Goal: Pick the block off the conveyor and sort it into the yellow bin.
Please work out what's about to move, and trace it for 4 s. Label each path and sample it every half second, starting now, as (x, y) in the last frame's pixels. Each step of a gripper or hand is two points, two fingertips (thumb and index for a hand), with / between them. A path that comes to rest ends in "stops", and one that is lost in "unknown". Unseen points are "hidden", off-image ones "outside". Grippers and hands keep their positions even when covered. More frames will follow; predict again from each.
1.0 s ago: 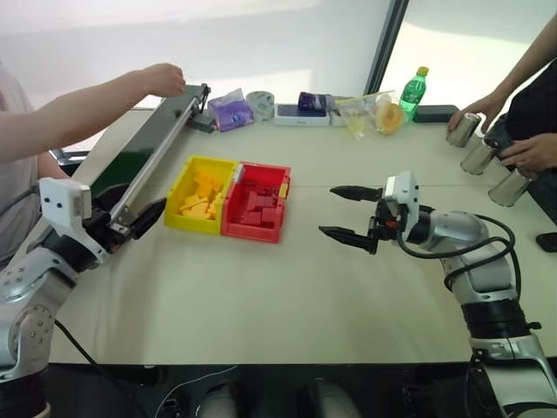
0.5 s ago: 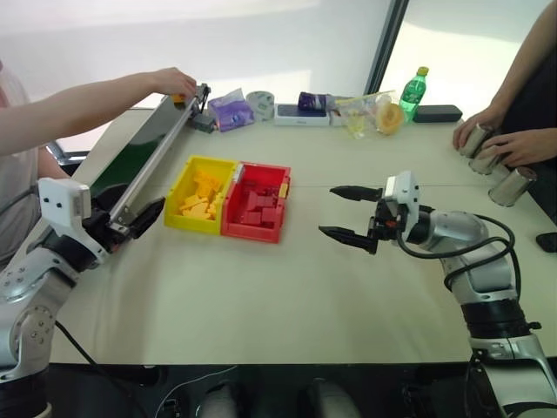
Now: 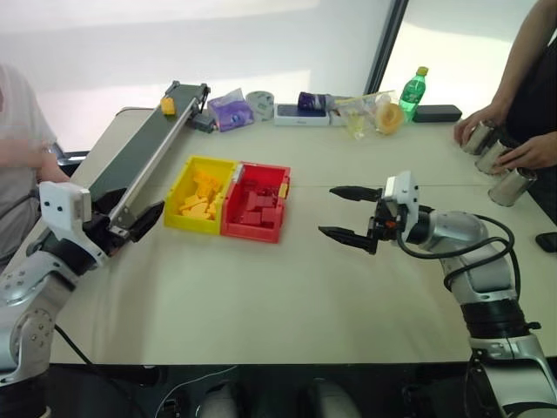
yellow block: (168, 106) (156, 122) (142, 139) (126, 158) (104, 183) (95, 200) (131, 185) (167, 170) (191, 164)
left gripper: (126, 188)/(164, 201) (69, 207)/(117, 216) (6, 239)/(65, 243) (0, 244)/(58, 247) (23, 223)/(75, 227) (53, 210)/(97, 214) (102, 190)/(137, 193) (151, 171)/(176, 173) (178, 163)/(200, 164)
right gripper: (329, 190)/(318, 227) (325, 190)/(315, 228) (322, 188)/(312, 227) stops
hand on the left: (42, 164)/(50, 152) (58, 189)/(66, 188) (53, 193)/(63, 191) stops
hand (farther) on the right: (489, 133)/(461, 145) (489, 135)/(464, 136) (497, 140)/(476, 135) (507, 142)/(487, 144) stops
hand (nearer) on the right: (507, 152)/(495, 163) (532, 170)/(529, 178) (539, 190)/(541, 200) outside outside outside outside outside outside

